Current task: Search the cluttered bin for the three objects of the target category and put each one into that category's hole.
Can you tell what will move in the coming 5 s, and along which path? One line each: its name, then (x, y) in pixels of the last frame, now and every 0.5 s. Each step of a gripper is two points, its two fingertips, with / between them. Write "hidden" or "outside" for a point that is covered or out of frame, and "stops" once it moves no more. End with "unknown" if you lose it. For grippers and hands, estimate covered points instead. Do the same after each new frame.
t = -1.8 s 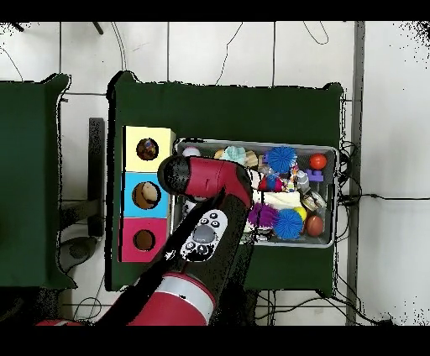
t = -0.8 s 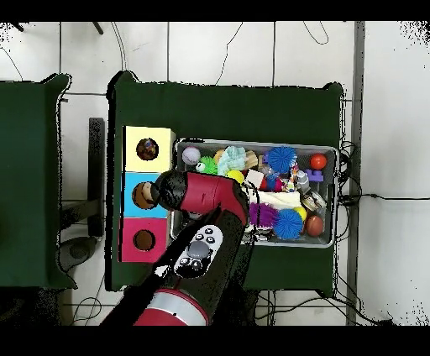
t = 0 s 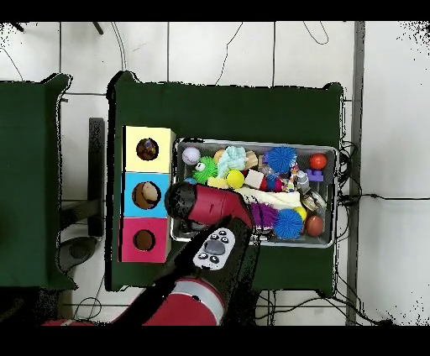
green spiky ball: hidden (210, 226) (208, 226) (208, 226) (206, 226) (199, 223) hidden (194, 197) hidden hidden hidden
gripper: (210, 215)/(222, 212) (208, 210)/(220, 208) (206, 208)/(218, 206) (207, 206)/(215, 205) (212, 204)/(212, 204) (209, 205)/(209, 205) (201, 209)/(201, 209) (200, 190)/(200, 190) (217, 163)/(217, 163) (257, 145)/(257, 145) (285, 155)/(285, 155)

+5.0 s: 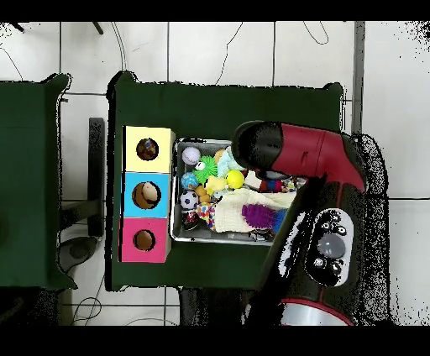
gripper: (284, 156)/(284, 156) (275, 168)/(275, 168) (267, 173)/(267, 173) (265, 177)/(267, 177) (259, 179)/(273, 175) (258, 179)/(272, 175) (241, 175)/(255, 171) (213, 182)/(226, 177) (202, 190)/(215, 186) (205, 191)/(218, 188) (213, 199)/(226, 197)

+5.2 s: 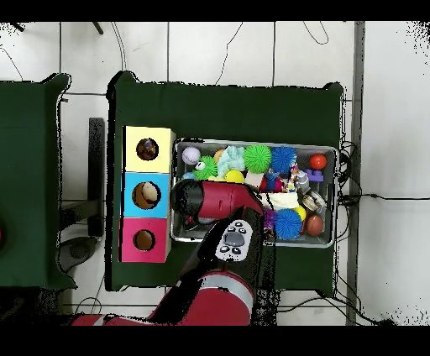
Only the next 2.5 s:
gripper: (214, 204)/(226, 201) (213, 212)/(225, 210) (211, 209)/(224, 206) (203, 199)/(215, 197) (199, 198)/(212, 197) (206, 205)/(219, 204)

